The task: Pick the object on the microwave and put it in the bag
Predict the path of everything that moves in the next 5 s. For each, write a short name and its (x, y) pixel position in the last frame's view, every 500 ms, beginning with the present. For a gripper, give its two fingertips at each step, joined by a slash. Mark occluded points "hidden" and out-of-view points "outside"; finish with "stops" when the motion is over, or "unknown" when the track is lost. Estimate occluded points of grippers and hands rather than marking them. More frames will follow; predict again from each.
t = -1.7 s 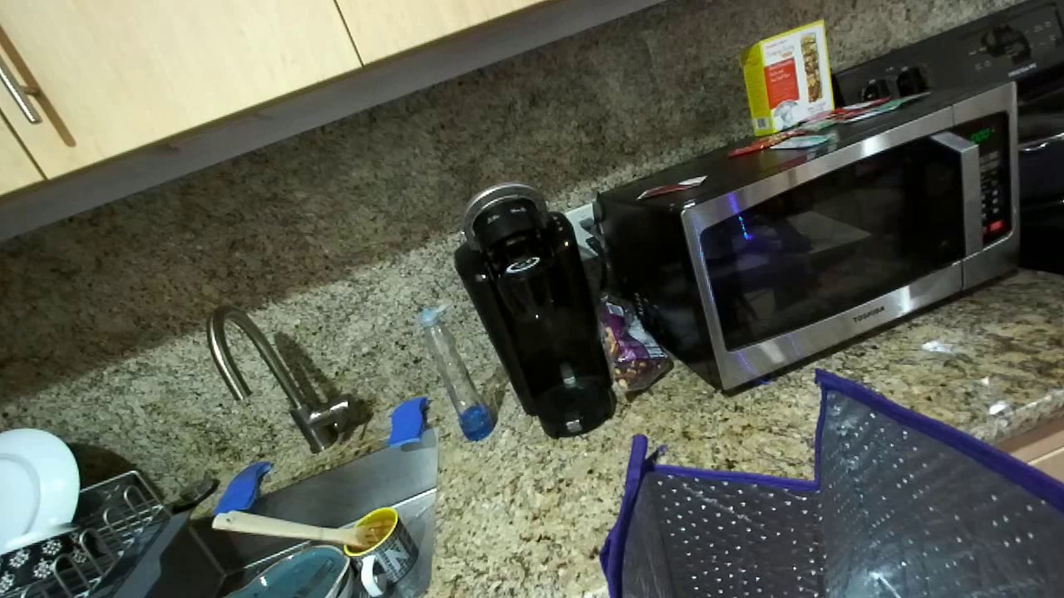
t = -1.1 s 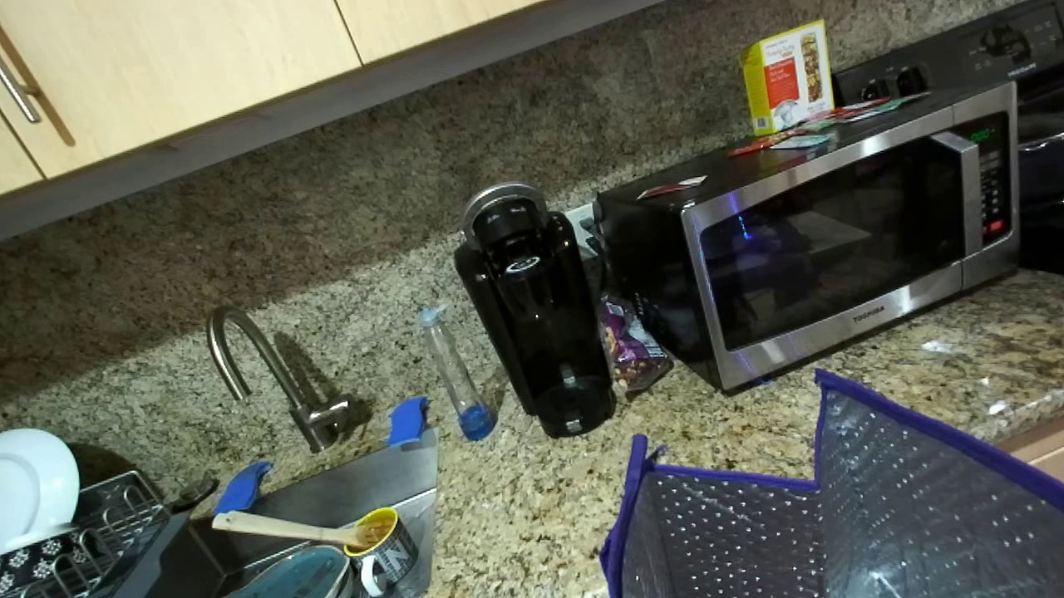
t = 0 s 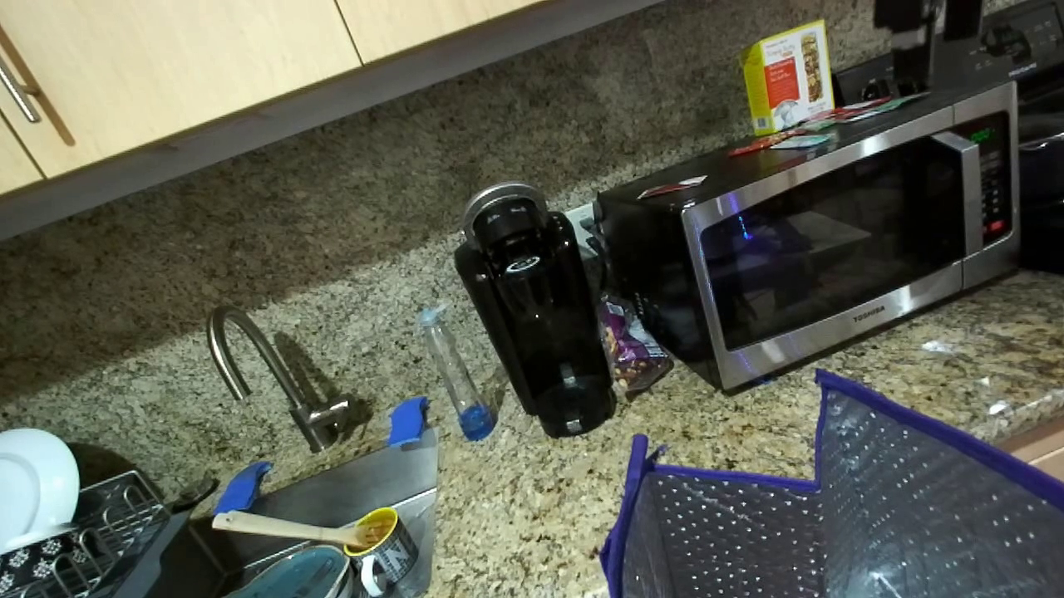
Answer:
red and white ketchup packet: (672, 188) (672, 188) (672, 188) (672, 188) (672, 188) (672, 188) (672, 188) (672, 187) (674, 178) (685, 180) (693, 186)
gripper: (961, 39)/(913, 79) (958, 28)/(916, 68) (842, 64)/(836, 90) (731, 125)/(727, 149) (683, 152)/(678, 175) (679, 171)/(672, 194) (684, 170)/(677, 193) (693, 179)/(690, 190) (700, 179)/(700, 181) (710, 151)/(710, 153) (718, 39)/(719, 40)

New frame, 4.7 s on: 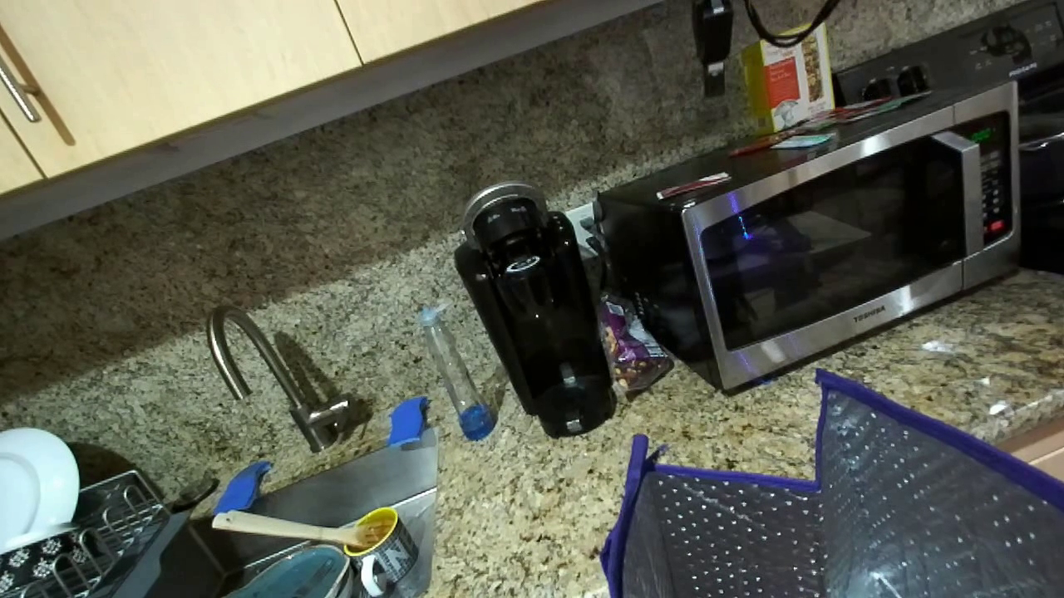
red and white ketchup packet: (693, 186) (693, 186) (693, 186) (693, 186) (693, 186) (693, 186) (691, 185) (690, 179) (692, 169) (693, 158) (720, 155)
gripper: (715, 97)/(716, 98) (719, 35)/(721, 36) (716, 110)/(725, 116) (693, 163)/(703, 181) (690, 181)/(699, 204) (694, 175)/(702, 198) (714, 174)/(718, 187) (719, 175)/(719, 177) (716, 175)/(716, 177) (711, 139)/(712, 140) (733, 115)/(735, 115)

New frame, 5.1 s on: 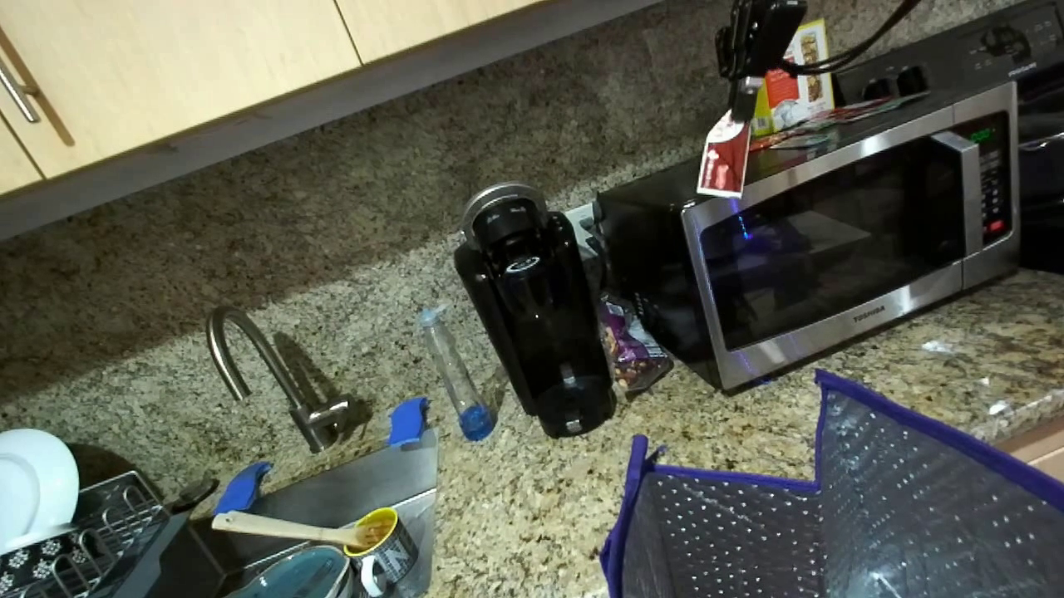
red and white ketchup packet: (725, 154) (793, 198) (919, 301) (873, 495) hidden hidden hidden hidden hidden hidden hidden
gripper: (738, 120)/(741, 120) (793, 152)/(799, 150) (894, 227)/(907, 225) (871, 419)/(887, 423) (816, 581)/(829, 591) (798, 576)/outside (794, 426)/(912, 529) (840, 123)/(902, 148) outside (998, 11)/(984, 26) (955, 47)/(904, 63)

